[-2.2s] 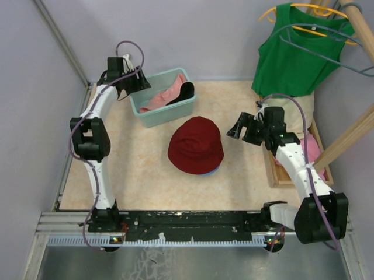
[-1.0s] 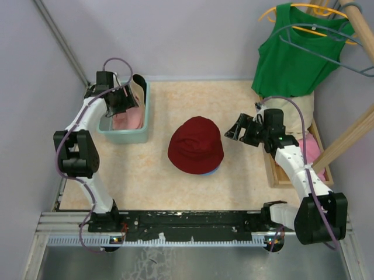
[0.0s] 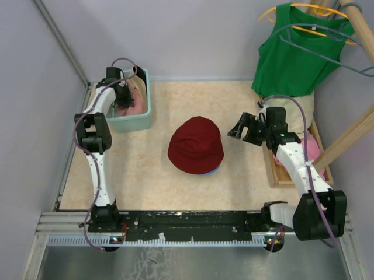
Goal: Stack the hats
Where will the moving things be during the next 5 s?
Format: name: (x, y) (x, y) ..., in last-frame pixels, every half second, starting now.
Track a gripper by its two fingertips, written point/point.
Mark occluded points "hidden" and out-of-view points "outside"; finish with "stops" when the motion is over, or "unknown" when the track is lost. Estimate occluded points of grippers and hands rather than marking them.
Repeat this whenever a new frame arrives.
pink bucket hat: (129, 100) (122, 74) (120, 74) (119, 75) (121, 76) (127, 81) (133, 85) (133, 85) (134, 85) (134, 78) (144, 66)
beige bucket hat: (134, 92) (134, 78) (133, 83) (133, 86) (133, 88) (131, 93) stops
robot's left gripper: (132, 106)/(132, 106) (124, 80)/(124, 80) (120, 77)/(120, 77) (122, 81)/(122, 81) (122, 81)/(122, 81) (120, 75)/(120, 75) (116, 84)/(127, 80) (120, 94)/(130, 90) (128, 95)/(129, 94) (130, 77)/(130, 77) (136, 48)/(136, 48)
robot's right gripper: (229, 134)/(243, 138) (229, 132)/(242, 137) (227, 131)/(240, 136) (227, 131)/(240, 136) (227, 131)/(239, 136) (226, 131)/(239, 136) (226, 134)/(239, 139) (227, 134)/(240, 139) (227, 135)/(241, 140) (226, 120)/(240, 125) (218, 83)/(224, 87)

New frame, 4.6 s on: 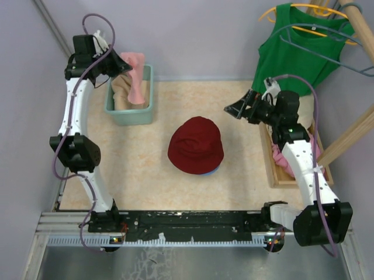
pink bucket hat: (134, 75) (148, 63) (153, 64) (151, 65) (150, 65) (155, 63) (167, 89) (175, 103) (187, 115) (196, 128) (199, 134)
robot's left gripper: (131, 67)/(131, 67) (137, 44)/(137, 44) (144, 44)/(144, 44) (145, 47)/(145, 47) (145, 51)/(145, 51) (147, 61)/(147, 61) (152, 75)/(152, 75) (163, 87)/(163, 87) (173, 99)/(173, 99) (180, 116)/(181, 115) (174, 135)/(179, 130)
robot's right gripper: (225, 108)/(239, 112) (211, 80)/(212, 87) (179, 78)/(170, 94) (170, 76)/(160, 93) (161, 79)/(159, 85) (173, 70)/(173, 70) (177, 84)/(178, 84) (189, 102)/(189, 102) (202, 113)/(202, 113) (217, 133)/(218, 133) (221, 148)/(221, 148)

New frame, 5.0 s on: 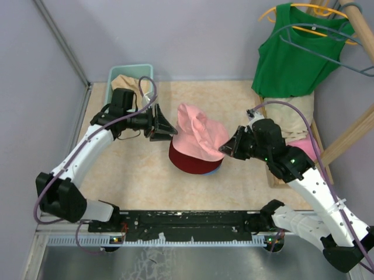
pink bucket hat: (199, 134) (199, 134) (199, 134) (199, 134) (199, 134) (199, 134) (198, 138) (198, 141) stops
robot's left gripper: (173, 138)/(178, 132) (170, 146)/(176, 138) (171, 137)/(176, 130) (174, 143)/(180, 135) (174, 141)/(178, 136) (175, 137)/(175, 137) (170, 141)/(170, 141) stops
robot's right gripper: (221, 148)/(221, 148) (220, 148)/(220, 148) (220, 148)/(220, 148) (219, 148)/(219, 148) (218, 148)/(218, 148) (218, 149)/(218, 149) (217, 152)/(219, 152) (224, 153)/(236, 156) (230, 137)/(235, 140) (223, 130)/(226, 133) (219, 136)/(219, 136)

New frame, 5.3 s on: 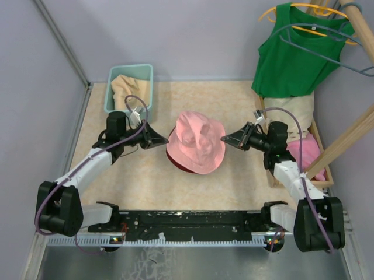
robot's left gripper: (168, 141)/(168, 141) (165, 141)/(165, 141) (166, 142)/(166, 142) (162, 149)/(166, 145) (165, 149)/(166, 145) (170, 151)/(170, 147) (175, 151)/(175, 150) (173, 152)/(173, 152) (170, 151)/(170, 151) (171, 152)/(171, 152) (167, 151)/(167, 150)
robot's right gripper: (222, 138)/(222, 138) (223, 141)/(223, 141) (223, 131)/(223, 131) (223, 129)/(223, 130) (223, 129)/(223, 129) (223, 128)/(223, 128) (223, 127)/(223, 128) (223, 129)/(223, 129) (224, 135)/(224, 135) (219, 143)/(219, 143) (223, 143)/(230, 146)

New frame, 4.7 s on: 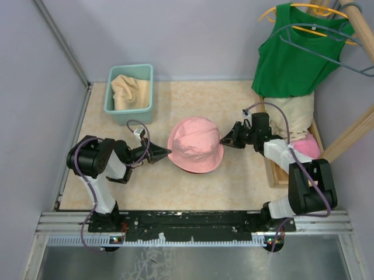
beige bucket hat: (130, 92) (130, 92) (131, 93) (131, 93) (131, 93) (131, 93) (130, 84) (151, 72) (168, 69) (173, 75) (172, 82)
robot's left gripper: (171, 152)/(171, 152) (161, 149)/(161, 146) (133, 96)/(142, 91) (119, 89)/(132, 84) (117, 87)/(131, 83) (125, 85)/(126, 85) (130, 74)/(130, 74) (135, 39)/(135, 39) (160, 50)/(160, 50) (160, 51)/(160, 51) (160, 58)/(160, 58)
robot's right gripper: (221, 142)/(222, 142) (225, 142)/(234, 146) (227, 139)/(239, 145) (231, 133)/(243, 138) (233, 134)/(245, 139) (236, 135)/(248, 140) (236, 131)/(248, 137) (227, 101)/(234, 106) (200, 94)/(202, 97) (192, 94)/(194, 96) (189, 93)/(189, 93)

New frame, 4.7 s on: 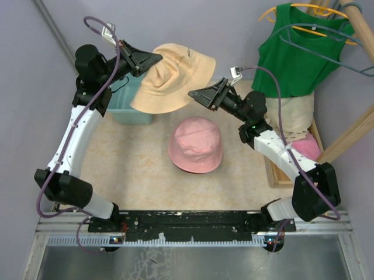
beige bucket hat: (174, 79) (171, 85) (175, 105) (190, 127) (202, 139) (201, 142) (201, 142) (200, 142) stops
robot's left gripper: (161, 56)/(161, 56) (159, 63)/(159, 63) (166, 89)/(166, 89) (180, 111)/(180, 111) (181, 125)/(186, 126) (156, 138)/(164, 135) (167, 141)/(172, 136) (168, 141)/(173, 136) (169, 139)/(173, 135) (170, 141)/(170, 141) (166, 140)/(166, 140)
robot's right gripper: (189, 92)/(190, 94) (189, 93)/(189, 93) (193, 110)/(194, 110) (209, 133)/(209, 133) (218, 152)/(218, 153) (219, 158)/(219, 159) (218, 157)/(218, 158) (218, 156)/(218, 156) (217, 158)/(217, 158) (217, 158)/(217, 158) (219, 153)/(221, 156)

